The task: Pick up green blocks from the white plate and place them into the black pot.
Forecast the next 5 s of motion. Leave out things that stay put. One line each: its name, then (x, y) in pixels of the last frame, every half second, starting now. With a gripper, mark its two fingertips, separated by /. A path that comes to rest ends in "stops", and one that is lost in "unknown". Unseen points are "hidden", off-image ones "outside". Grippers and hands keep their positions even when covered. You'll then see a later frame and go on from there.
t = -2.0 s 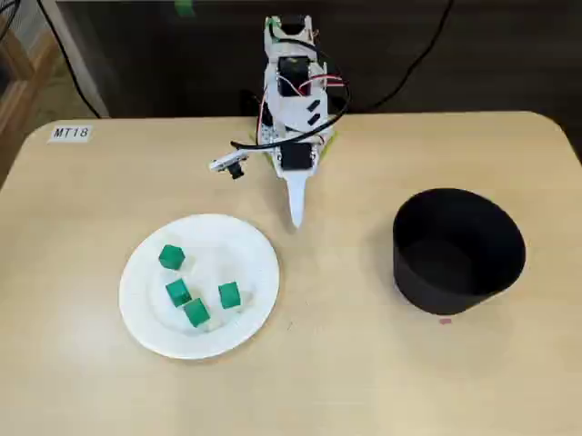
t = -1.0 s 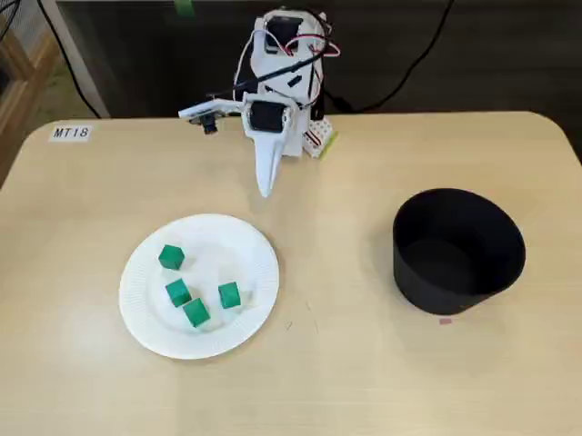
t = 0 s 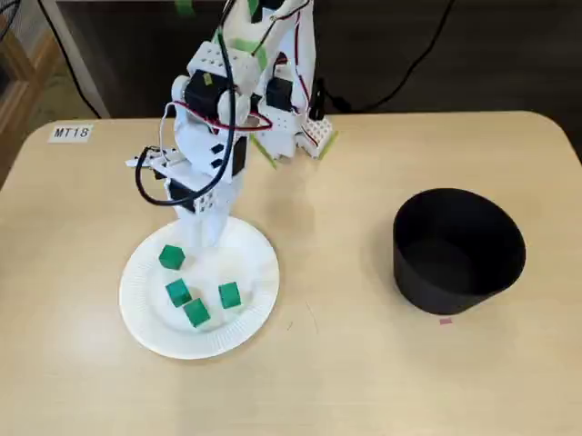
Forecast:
green block: (178, 292) (178, 292) (171, 298) (159, 306) (178, 304) (324, 259) (470, 213) (436, 273) (426, 284) stops
gripper: (208, 245)/(198, 250) (195, 261)/(162, 281) (190, 276)/(156, 301) (185, 294)/(173, 302) (161, 311)/(153, 322) (405, 224)/(415, 228) (472, 221)/(485, 222) (449, 225)/(510, 235) (366, 241)/(366, 241) (207, 220)/(207, 220) (179, 223)/(176, 228)

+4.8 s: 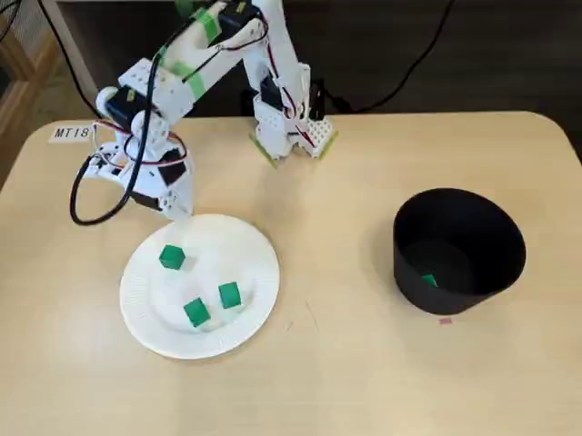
green block: (172, 257) (172, 257) (173, 256) (175, 258) (261, 239) (401, 220) (464, 243) (468, 266) (459, 261) stops
gripper: (186, 213)/(186, 213) (180, 226)/(151, 277) (180, 242)/(155, 284) (181, 254)/(174, 264) (208, 255)/(200, 263) (444, 216)/(451, 220) (456, 231)/(469, 233) (437, 228)/(470, 237) (289, 233)/(289, 233) (222, 247)/(222, 247) (206, 268)/(202, 272)

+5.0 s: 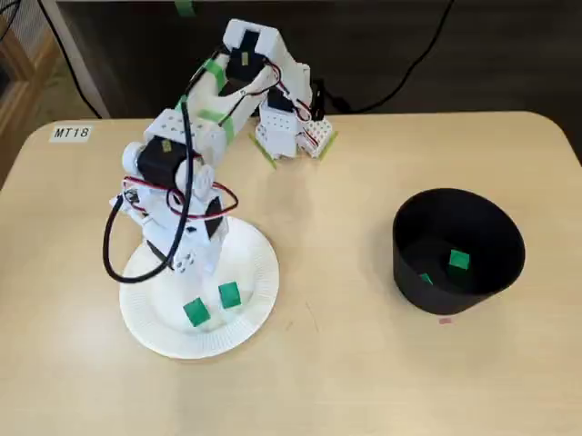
green block: (196, 312) (197, 313) (197, 313) (197, 313) (304, 279) (398, 244) (437, 209) (451, 199) (431, 234) (423, 262) (422, 263)
gripper: (206, 268)/(202, 272) (203, 283)/(168, 312) (205, 293)/(173, 323) (202, 306)/(191, 315) (162, 331)/(151, 342) (447, 224)/(461, 224) (540, 150)/(561, 147) (441, 197)/(454, 204) (440, 212)/(463, 223) (431, 215)/(451, 223) (313, 245)/(313, 245)

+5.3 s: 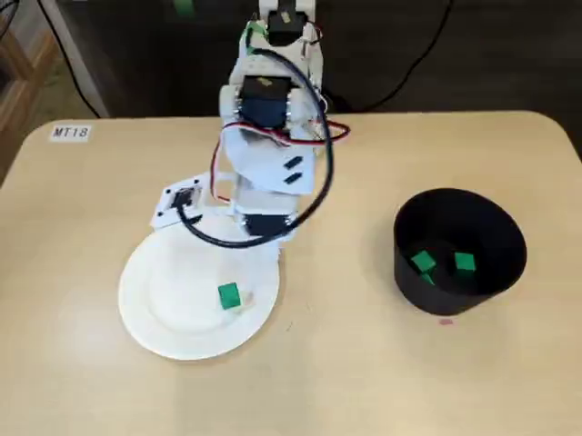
green block: (229, 295) (229, 295) (229, 295) (229, 295) (229, 295) (240, 291) (229, 297) (226, 299) (232, 304) (222, 306) (225, 305)
gripper: (269, 255)/(269, 255) (240, 257)/(240, 257) (237, 262)/(207, 281) (237, 261)/(202, 279) (244, 258)/(208, 279) (249, 259)/(235, 268) (232, 272)/(219, 281) (231, 269)/(200, 296) (226, 281)/(226, 281) (214, 279)/(214, 279) (211, 277)/(179, 314)

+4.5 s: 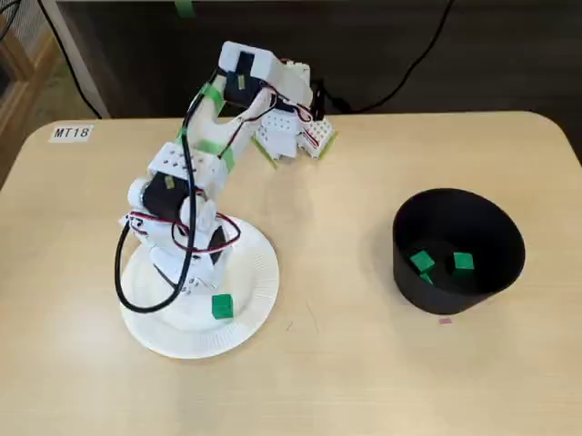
green block: (222, 306) (225, 305) (228, 304) (233, 301) (225, 305) (233, 302) (245, 296) (330, 272) (434, 243) (457, 277) (457, 277)
gripper: (214, 279)/(214, 279) (211, 277)/(179, 314) (225, 263)/(212, 294) (228, 265)/(222, 301) (222, 268)/(210, 326) (231, 280)/(228, 304) (227, 301)/(225, 314) (475, 210)/(489, 216) (435, 246)/(450, 254) (349, 230)/(353, 233) (281, 204)/(281, 204)

